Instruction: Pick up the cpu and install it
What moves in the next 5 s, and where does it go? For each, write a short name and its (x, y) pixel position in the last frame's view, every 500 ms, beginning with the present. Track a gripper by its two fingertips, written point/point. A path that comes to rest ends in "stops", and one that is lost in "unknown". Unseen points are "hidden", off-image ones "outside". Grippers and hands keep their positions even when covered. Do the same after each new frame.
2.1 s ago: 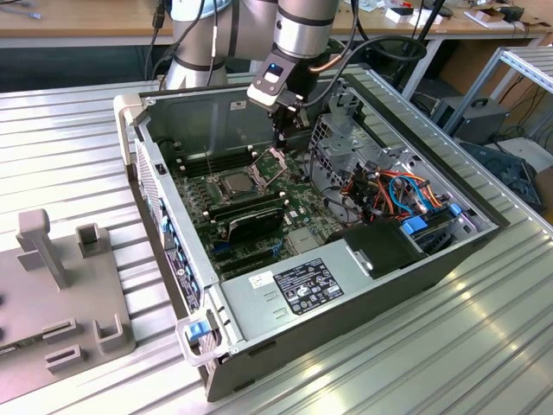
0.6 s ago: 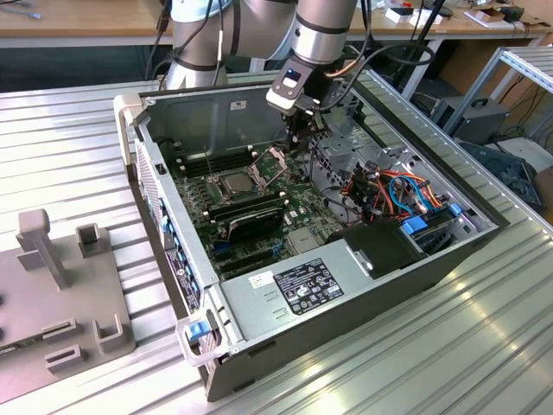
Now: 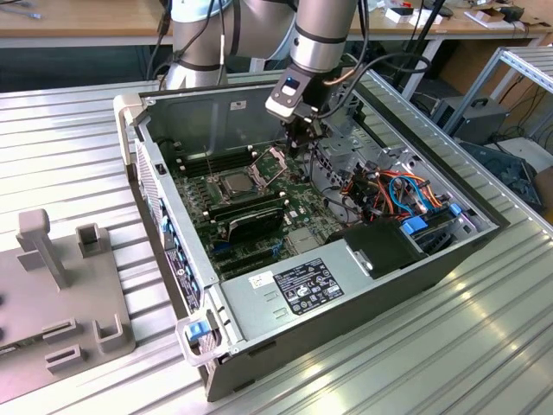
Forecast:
metal CPU socket load plate: (269, 167) (269, 167) (269, 167) (269, 167) (269, 167) (268, 166) (268, 166) (267, 165) (263, 165) (259, 165) (254, 165)
gripper: (291, 152)/(291, 152) (291, 155)/(290, 154) (290, 156)/(290, 156) (290, 156)/(289, 156) (289, 156)/(289, 156) (288, 156)/(288, 156) (286, 157)/(286, 156) (285, 157)/(284, 157) (280, 158)/(279, 158) (272, 160)/(272, 159) (265, 161)/(264, 161)

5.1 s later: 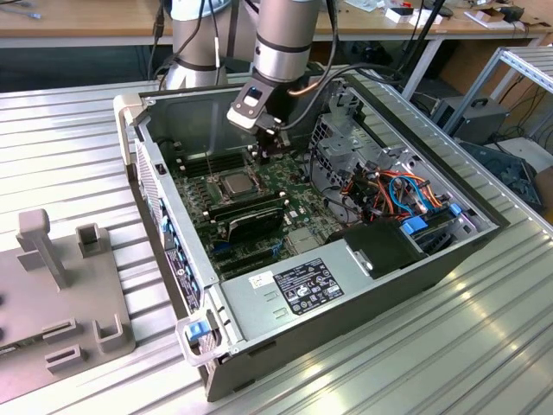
metal CPU socket load plate: (253, 165) (245, 174) (238, 182) stops
gripper: (263, 162)/(263, 161) (257, 163)/(257, 163) (257, 163)/(257, 163) (256, 163)/(256, 163) (241, 168)/(241, 168) (233, 171)/(233, 171) (230, 174)/(230, 174) (227, 178)/(227, 178) (225, 182)/(225, 181) stops

